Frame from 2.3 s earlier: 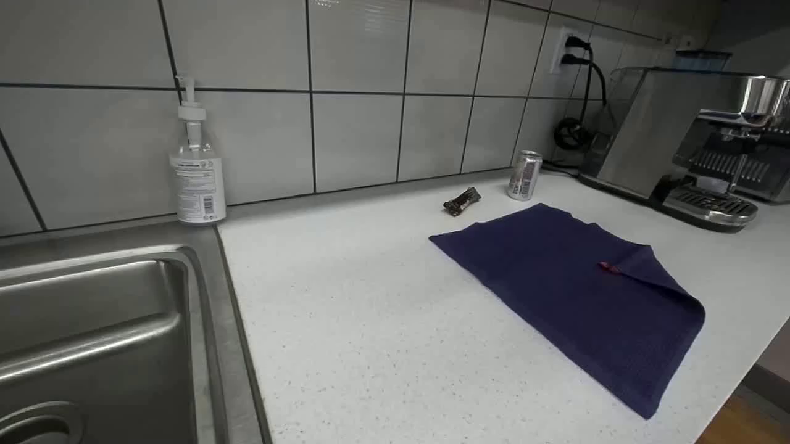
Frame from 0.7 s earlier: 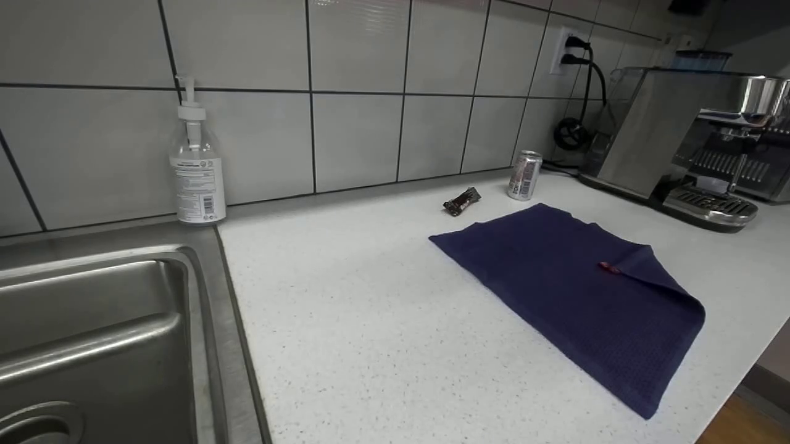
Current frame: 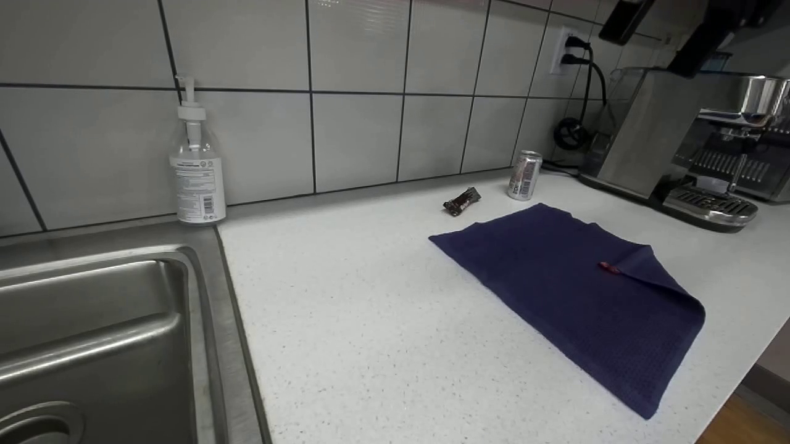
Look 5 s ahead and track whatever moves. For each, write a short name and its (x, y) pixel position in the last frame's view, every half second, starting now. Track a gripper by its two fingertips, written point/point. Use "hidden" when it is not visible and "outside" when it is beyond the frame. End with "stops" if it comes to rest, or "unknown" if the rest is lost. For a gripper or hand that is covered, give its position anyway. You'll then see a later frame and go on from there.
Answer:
gripper: (672, 71)/(615, 43) (690, 113)/(638, 101) (698, 150)/(647, 149) (714, 176)/(664, 182) (722, 208)/(671, 218) (722, 212)/(670, 222) (722, 216)/(670, 227) (704, 230)/(654, 240) (697, 243)/(648, 255) (702, 257)/(652, 271) (715, 271)/(662, 286)

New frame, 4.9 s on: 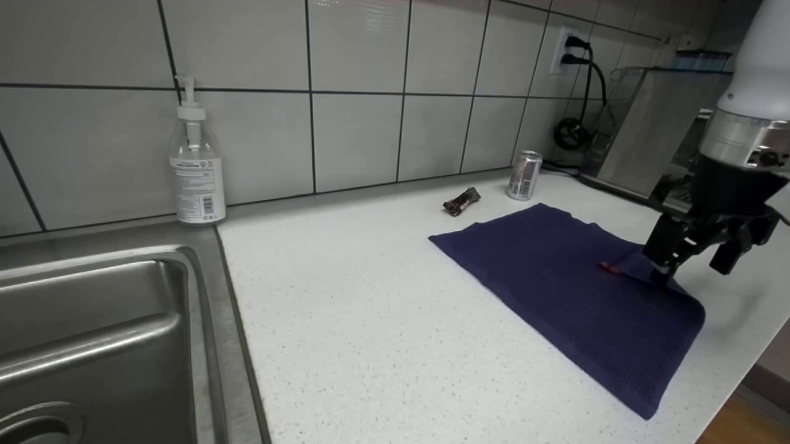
dark blue towel: (584, 286) (584, 286) (584, 286) (584, 286) (588, 287) (597, 288) (601, 289) (598, 288) (596, 286) (592, 287) (583, 288)
gripper: (713, 269)/(661, 284) (721, 281)/(666, 294) (716, 288)/(660, 301) (712, 288)/(656, 300) (704, 289)/(661, 299) (683, 295)/(672, 297) (677, 296)/(675, 296) (670, 290)/(668, 290) (661, 276)/(660, 276) (650, 268)/(648, 269) (634, 265)/(633, 265)

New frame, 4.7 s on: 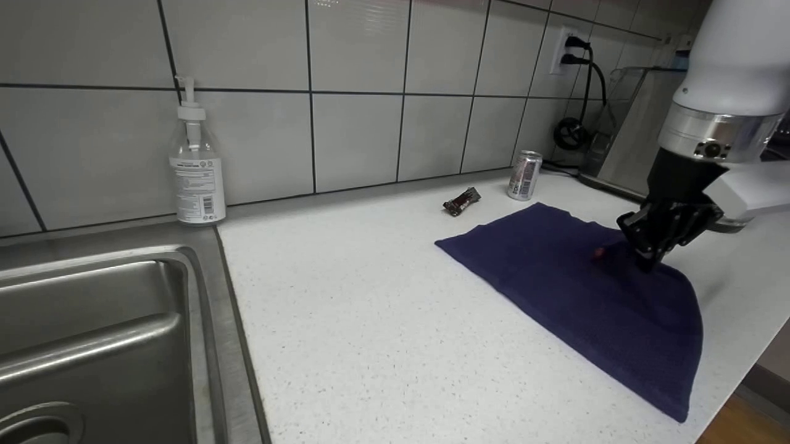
dark blue towel: (590, 287) (579, 289) (562, 291) (541, 290) (526, 287) (516, 283) (510, 277) (503, 273) (500, 272) stops
gripper: (645, 267)/(643, 268) (629, 263)/(627, 264) (606, 261)/(605, 262) (583, 254)/(581, 254) (560, 247)/(559, 247) (535, 248)/(533, 248) (519, 244)/(517, 244) (502, 245)/(501, 245) (493, 246)/(492, 246) (491, 242)/(489, 243) (487, 237)/(486, 237)

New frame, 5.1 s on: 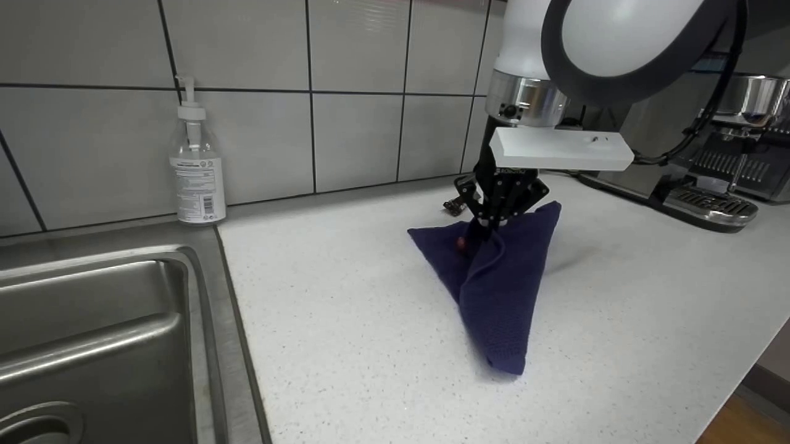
gripper: (487, 237)/(485, 237) (492, 239)/(476, 240) (508, 234)/(462, 237) (514, 235)/(462, 239) (536, 240)/(484, 244) (556, 241)/(504, 244) (551, 235)/(499, 237) (534, 227)/(480, 226) (530, 216)/(476, 212) (553, 216)/(499, 212) (580, 221)/(525, 216)

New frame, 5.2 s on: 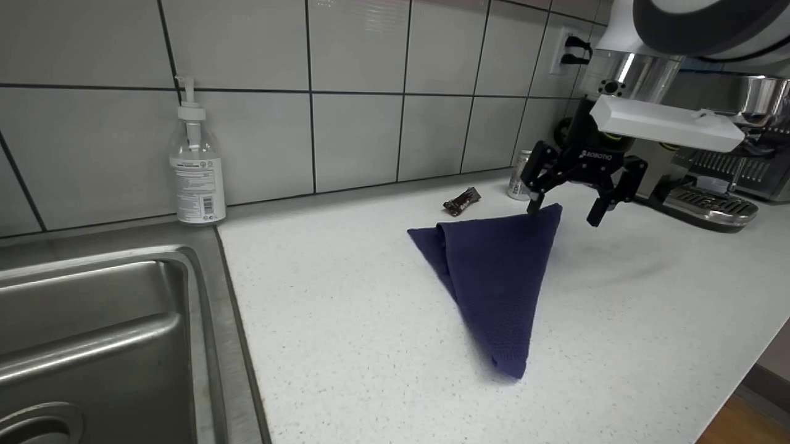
gripper: (589, 223)/(534, 216) (603, 224)/(548, 214) (608, 223)/(554, 213) (598, 220)/(547, 209) (590, 217)/(540, 205) (589, 215)/(541, 204) (588, 218)/(540, 208) (581, 219)/(542, 211) (564, 220)/(553, 218) (559, 219)/(557, 219) (558, 211)/(556, 211)

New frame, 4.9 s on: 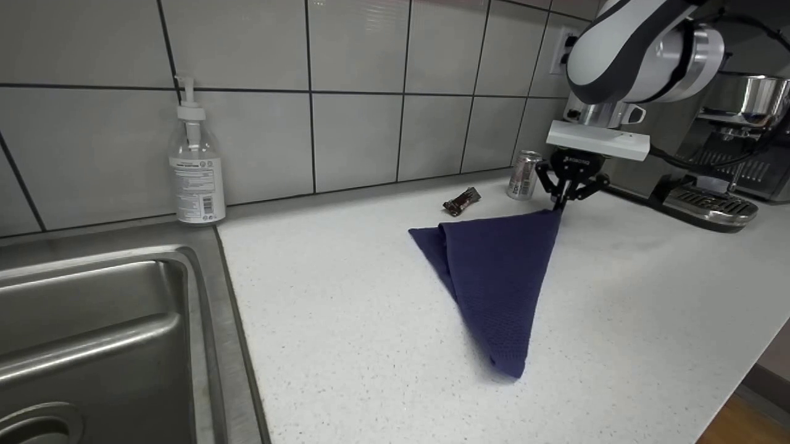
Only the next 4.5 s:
dark blue towel: (494, 271) (494, 270) (495, 269) (495, 267) (496, 265) (496, 265) (495, 269) (493, 275) (492, 280) (488, 286)
gripper: (558, 215)/(556, 214) (555, 201)/(553, 200) (550, 192)/(548, 191) (546, 188)/(543, 188) (544, 188)/(541, 187) (544, 191)/(541, 190) (540, 198)/(537, 198) (539, 208)/(536, 207) stops

